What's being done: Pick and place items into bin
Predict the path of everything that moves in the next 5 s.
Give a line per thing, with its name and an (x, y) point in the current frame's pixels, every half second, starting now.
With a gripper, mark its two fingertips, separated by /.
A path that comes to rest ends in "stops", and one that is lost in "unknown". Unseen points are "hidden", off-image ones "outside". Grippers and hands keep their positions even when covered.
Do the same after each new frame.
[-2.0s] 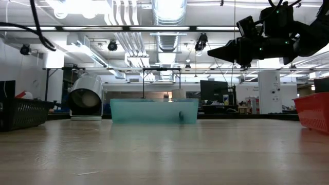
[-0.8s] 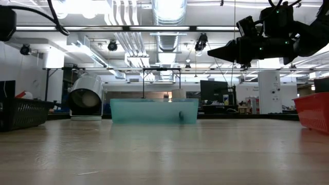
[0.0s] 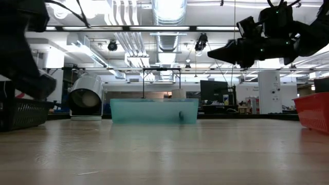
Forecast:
black cylindrical container: (41, 85) (90, 69) (115, 59) (140, 48) (152, 51) (162, 53) (168, 52) (172, 50) (186, 47) (203, 44) (220, 41)
robot's left gripper: (31, 80)/(35, 71) (86, 67)/(89, 58) (131, 46)/(134, 38) (138, 48)/(141, 42) (148, 46)/(151, 39) (158, 59)/(162, 55) (163, 51)/(167, 46) (167, 51)/(171, 46) (166, 55)/(171, 48) (156, 60)/(158, 57) (148, 60)/(148, 61)
robot's right gripper: (207, 55)/(206, 55) (211, 50)/(206, 46) (206, 51)/(201, 39) (176, 53)/(172, 40) (175, 49)/(172, 35) (175, 52)/(172, 37) (173, 56)/(171, 41) (173, 55)/(171, 41) (172, 56)/(171, 47) (178, 59)/(179, 52) (208, 47)/(209, 45)

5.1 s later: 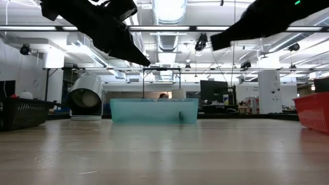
black cylindrical container: (223, 40) (268, 44) hidden hidden hidden hidden hidden hidden hidden hidden hidden
robot's left gripper: (147, 61)/(148, 62) (145, 67)/(147, 71) (145, 71)/(146, 76) (144, 72)/(145, 77) (144, 72)/(145, 77) (145, 71)/(146, 76) (146, 70)/(147, 75) (134, 85)/(132, 87) (69, 84)/(76, 65) outside outside
robot's right gripper: (216, 41)/(216, 41) (260, 36)/(257, 41) outside outside outside (283, 57)/(274, 60) (231, 13)/(225, 15) (219, 29)/(216, 29) (209, 39)/(209, 38) (204, 39)/(205, 37) (203, 43)/(205, 41)

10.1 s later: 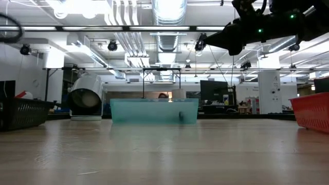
blue and white container: hidden hidden hidden (113, 11) (128, 4) (141, 0) (144, 0) hidden (149, 2) (176, 37) (241, 47)
robot's left gripper: outside (39, 27)/(35, 19) (91, 11)/(92, 6) (118, 13)/(122, 7) outside outside outside outside outside outside outside
robot's right gripper: (203, 42)/(204, 41) (202, 26)/(201, 25) (202, 10)/(199, 1) (160, 13)/outside outside (150, 1)/outside outside outside (146, 10)/outside (169, 45)/(169, 37) (232, 55)/(229, 53)

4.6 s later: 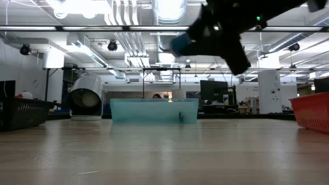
blue and white container: (182, 44) (256, 48) hidden hidden hidden hidden hidden hidden hidden hidden hidden
robot's left gripper: outside outside outside outside (138, 2)/(141, 1) (146, 24)/(148, 22) (143, 42)/(143, 42) (108, 47)/(108, 47) (88, 54)/(88, 54) (85, 54)/(85, 54) (84, 53)/(84, 53)
robot's right gripper: (180, 51)/(179, 43) (250, 56)/(245, 55) outside/(328, 65) outside (284, 53)/(277, 54) (227, 35)/(222, 36) (207, 52)/(206, 52) (223, 57)/(223, 57) (229, 66)/(228, 66) (237, 65)/(237, 65) (251, 60)/(251, 60)

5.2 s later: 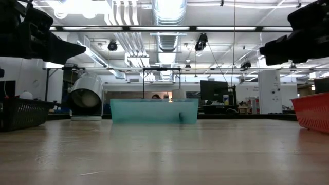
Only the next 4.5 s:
robot's right gripper: (259, 51)/(259, 51) (262, 48)/(262, 48) (263, 43)/(263, 43) (261, 45)/(261, 45) stops

